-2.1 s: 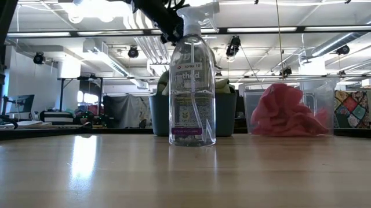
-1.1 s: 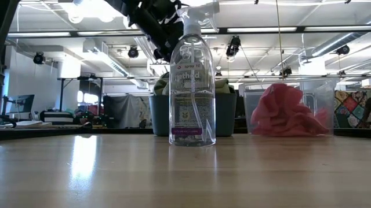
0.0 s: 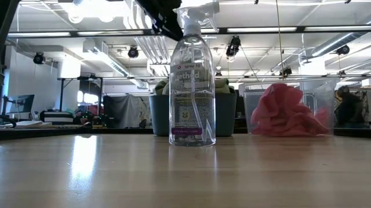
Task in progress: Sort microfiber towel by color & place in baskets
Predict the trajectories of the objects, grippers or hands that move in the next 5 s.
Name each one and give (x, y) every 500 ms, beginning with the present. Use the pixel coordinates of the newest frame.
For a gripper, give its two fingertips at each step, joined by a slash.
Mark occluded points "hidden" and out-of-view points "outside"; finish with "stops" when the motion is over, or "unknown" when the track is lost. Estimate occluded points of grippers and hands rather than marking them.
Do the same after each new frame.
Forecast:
robot's left gripper: (182, 41)/(184, 39) (168, 29)/(172, 28) (162, 30)/(165, 24) (164, 41)/(164, 35) (176, 6)/outside (159, 5)/outside (141, 6)/outside (133, 38)/(131, 26) (133, 54)/(132, 41) (134, 23)/(127, 8) (116, 9)/outside
robot's right gripper: outside outside outside outside outside outside outside (244, 3)/(246, 3) (247, 13)/(248, 12) (248, 20)/(249, 19) (254, 37)/(256, 37)

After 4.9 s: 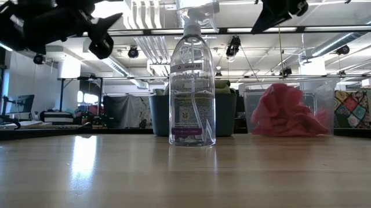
robot's left gripper: (123, 13)/outside (103, 18)/(91, 2) (96, 21)/(82, 5) (97, 23)/(82, 9) (95, 25)/(81, 10) (95, 25)/(81, 10) (95, 25)/(81, 10) (96, 25)/(81, 10) (96, 26)/(81, 12) (96, 29)/(81, 15) (96, 49)/(83, 34)
robot's right gripper: (252, 33)/(254, 33) (251, 34)/(253, 35) (250, 34)/(253, 34) (254, 35)/(257, 36) (271, 45)/(274, 46) (271, 45)/(273, 48) (274, 43)/(276, 46) (278, 51)/(280, 54) (283, 61)/(284, 64) stops

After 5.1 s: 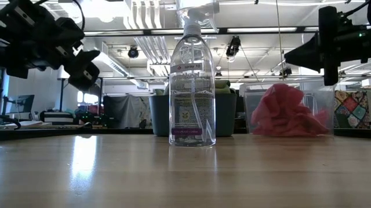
clear plastic bin with pink towels: (289, 108) (293, 108) (298, 108) (301, 107) stops
robot's left gripper: (97, 51)/(84, 37) (97, 53)/(82, 41) (90, 41)/(72, 30) (89, 40)/(70, 30) (78, 33)/(55, 20) (54, 12)/outside outside outside outside outside (34, 6)/outside
robot's right gripper: (285, 61)/(286, 64) (285, 64)/(287, 66) (299, 66)/(302, 66) (284, 52)/(283, 55) (286, 50)/(285, 53) (293, 32)/(290, 36) (324, 9)/(317, 14) (327, 19)/(320, 24) (327, 22)/(320, 27) stops

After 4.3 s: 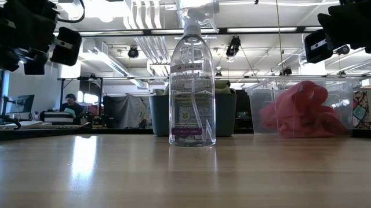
robot's left gripper: outside (17, 2)/outside (37, 7)/outside (28, 10)/outside (14, 5)/(5, 0) outside outside outside outside outside outside

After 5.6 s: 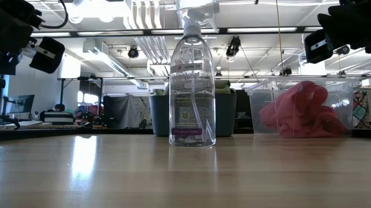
robot's right gripper: (327, 23)/(320, 28) (329, 16)/(322, 20) (340, 42)/(333, 46) (332, 40)/(326, 44) stops

